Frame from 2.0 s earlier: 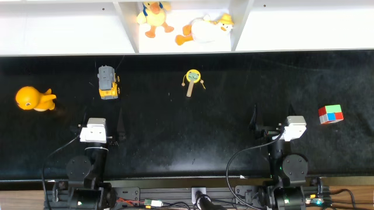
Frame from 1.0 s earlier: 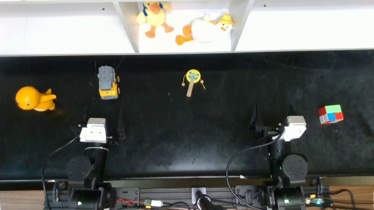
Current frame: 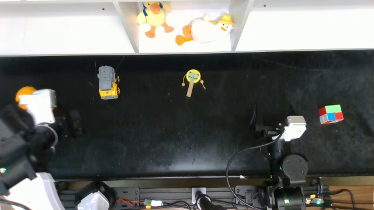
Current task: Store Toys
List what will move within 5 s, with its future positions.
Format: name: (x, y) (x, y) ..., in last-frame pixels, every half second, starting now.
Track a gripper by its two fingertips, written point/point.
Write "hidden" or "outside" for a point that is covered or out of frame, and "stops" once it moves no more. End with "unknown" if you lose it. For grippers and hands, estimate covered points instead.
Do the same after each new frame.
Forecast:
orange rubber dinosaur toy: (36, 99) (36, 99) (36, 99) (36, 99) (34, 98) (27, 92) (23, 65) (29, 48) (35, 41) (30, 37) (32, 38)
robot's left gripper: (50, 115)/(82, 110) (7, 117)/(42, 112) (4, 109)/(36, 105) (8, 101)/(40, 99) (17, 103)/(36, 101) (16, 95)/(19, 95) (11, 69)/(14, 69) (20, 50)/(23, 50) (23, 44)/(27, 44) (18, 40)/(22, 39) (23, 41)/(26, 40)

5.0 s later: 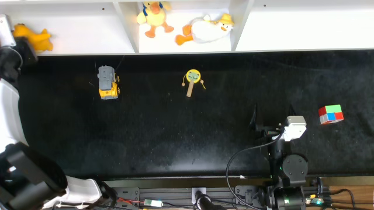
robot's left gripper: (23, 41)/(26, 40) (25, 35)/(29, 34) (17, 36)/(42, 30) (18, 36)/(48, 30) (19, 46)/(51, 40) (47, 75)/(80, 72) (83, 96)/(112, 94) (92, 89)/(119, 86) (93, 85)/(120, 83) (95, 87)/(117, 85) (99, 85)/(111, 84)

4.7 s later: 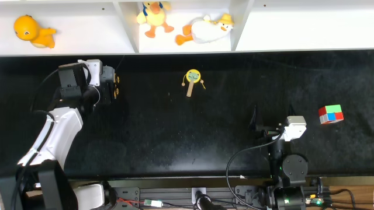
grey and yellow toy truck: (108, 83) (105, 86) (100, 85) (95, 63) (97, 43) (102, 32) stops
robot's left gripper: (98, 86)/(113, 86) (99, 86)/(111, 86) (88, 88)/(101, 87) (83, 64)/(97, 63) (93, 36)/(107, 36) (86, 32)/(112, 32) (82, 44)/(112, 45) (76, 66)/(110, 68) (84, 94)/(118, 98) (86, 107)/(118, 108) (86, 107)/(118, 108)

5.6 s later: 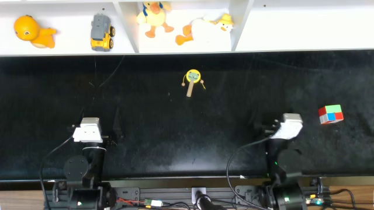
robot's right gripper: (255, 107)/(286, 109) (227, 112)/(258, 110) (186, 99)/(216, 94) (176, 93)/(203, 92) (176, 84)/(202, 88) (181, 88)/(206, 93) (180, 88)/(203, 92) (188, 92)/(199, 94) (191, 94)/(194, 95) (211, 103)/(214, 104) (247, 102)/(251, 103)

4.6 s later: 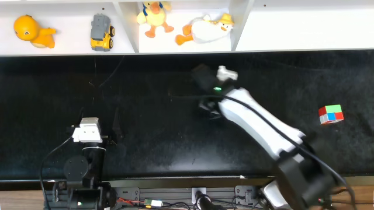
yellow rattle drum with wooden handle: hidden hidden (276, 64) hidden (265, 26) stops
robot's right gripper: (220, 102)/(223, 103) (254, 100)/(257, 100) (272, 79)/(276, 79) (268, 49)/(272, 48) (267, 42)/(271, 41) (259, 43)/(282, 38) (267, 69)/(299, 65) (273, 91)/(307, 88) (289, 95)/(323, 93) (331, 128)/(364, 127) (324, 122)/(354, 119)

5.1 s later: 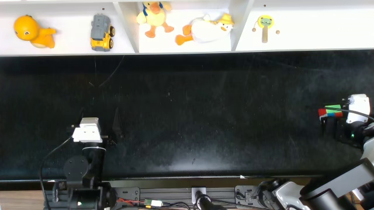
multicoloured puzzle cube: (331, 114) (331, 114) (330, 114) (329, 114) (328, 108) (329, 85) (330, 48) (325, 32) (321, 30) stops
robot's right gripper: (323, 121)/(353, 118) (322, 117)/(347, 114) (319, 115)/(340, 113) (324, 116)/(337, 115) (323, 115)/(337, 114) (328, 82)/(343, 79) (325, 49)/(340, 45) (321, 34)/(335, 30) (309, 36)/(338, 28) (314, 56)/(346, 50) (277, 73)/(309, 66)

